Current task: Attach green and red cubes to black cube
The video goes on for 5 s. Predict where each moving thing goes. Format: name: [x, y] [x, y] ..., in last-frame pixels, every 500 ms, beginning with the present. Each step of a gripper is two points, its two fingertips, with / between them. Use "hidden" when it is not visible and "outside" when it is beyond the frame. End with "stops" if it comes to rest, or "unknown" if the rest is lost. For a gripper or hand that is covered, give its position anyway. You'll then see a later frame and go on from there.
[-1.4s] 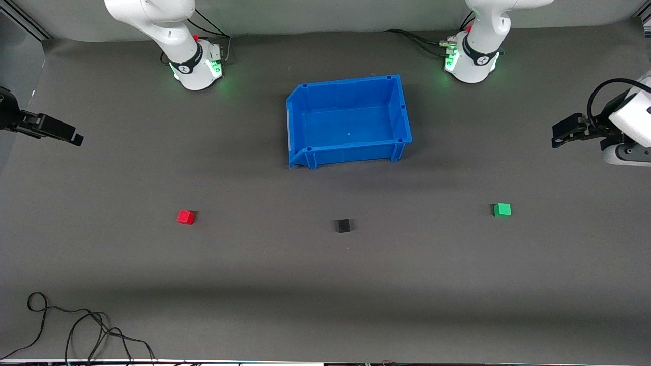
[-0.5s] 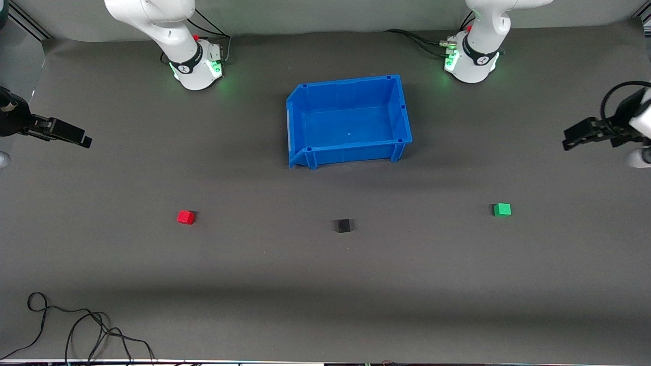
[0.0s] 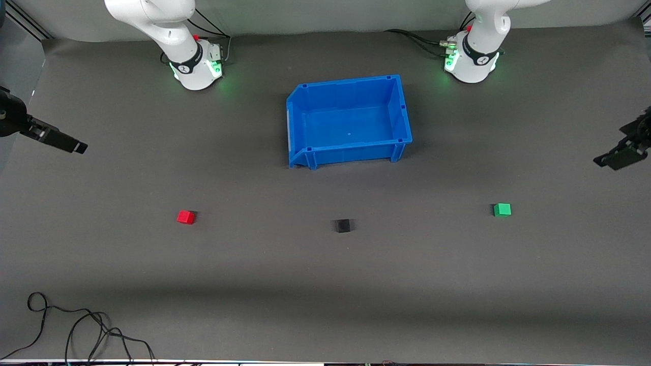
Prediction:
robot's left gripper: [598, 162]/[622, 133] [581, 196]/[585, 162] [547, 211]/[544, 181] [528, 220]/[524, 192] [516, 222]/[512, 196] [512, 223]/[508, 196] [508, 224]/[505, 197] [507, 222]/[504, 200] [504, 216]/[503, 206] stops
robot's right gripper: [54, 133]/[85, 149] [69, 125]/[81, 158] [81, 136]/[82, 172] [104, 167]/[102, 201] [134, 181]/[130, 212] [144, 195]/[139, 224] [168, 210]/[161, 237] [182, 210]/[175, 236] [187, 208]/[180, 233] [187, 208]/[180, 231] [186, 214]/[183, 225]

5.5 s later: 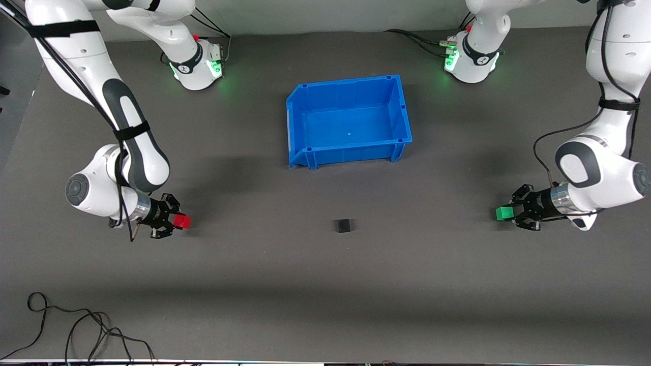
red cube: [181, 222] [200, 229] [228, 238] [271, 242] [299, 239] [315, 235] stops
green cube: [505, 213] [483, 215] [431, 219] [380, 224] [360, 223] [353, 219] [349, 219] [345, 220] [346, 223] [345, 227] [345, 230]
black cube: [344, 226] [344, 226] [344, 226] [344, 226] [343, 226] [341, 225] [337, 224] [333, 223] [333, 226] [333, 230] [333, 233]
robot's left gripper: [507, 220]/[505, 209] [484, 221]/[483, 210] [432, 226]/[430, 215] [378, 231]/[376, 220] [361, 228]/[359, 217] [353, 224]/[351, 214] [349, 224]/[347, 214] [346, 225]/[343, 215] [348, 228]/[345, 218] [348, 231]/[345, 221] [347, 235]/[344, 225]
robot's right gripper: [183, 217]/[180, 228] [199, 223]/[197, 235] [230, 234]/[227, 246] [272, 239]/[271, 251] [298, 235]/[299, 247] [313, 230]/[314, 241] [320, 227]/[322, 238] [320, 228]/[322, 239] [312, 234]/[314, 245] [313, 233]/[315, 244] [318, 230]/[320, 241]

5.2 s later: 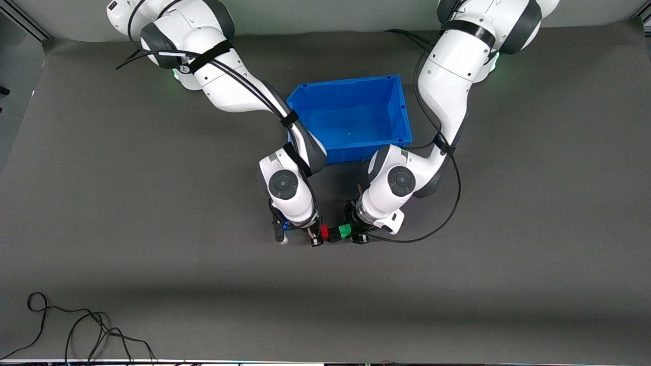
red cube: [322, 233] [321, 233] [317, 236] [312, 242] stops
green cube: [345, 231] [345, 236] [341, 239] [335, 245] stops
black cube: [333, 234] [333, 237] [329, 242] [324, 248] stops
robot's left gripper: [347, 236]/[344, 226] [353, 244]/[347, 219] [394, 244]/[394, 215] [454, 218]/[464, 189] [516, 190]/[537, 167] [554, 164]/[586, 152] [552, 144]/[592, 141] [556, 145]/[598, 144] [551, 150]/[594, 151] [551, 136]/[595, 139] [557, 145]/[600, 148]
robot's right gripper: [319, 229]/[321, 240] [319, 230]/[320, 240] [316, 233]/[316, 244] [307, 238]/[306, 256] [299, 239]/[296, 268] [238, 220]/[238, 255] [145, 173]/[156, 208] [100, 149]/[120, 175] [67, 138]/[91, 155] [65, 139]/[93, 151] [58, 142]/[91, 150]

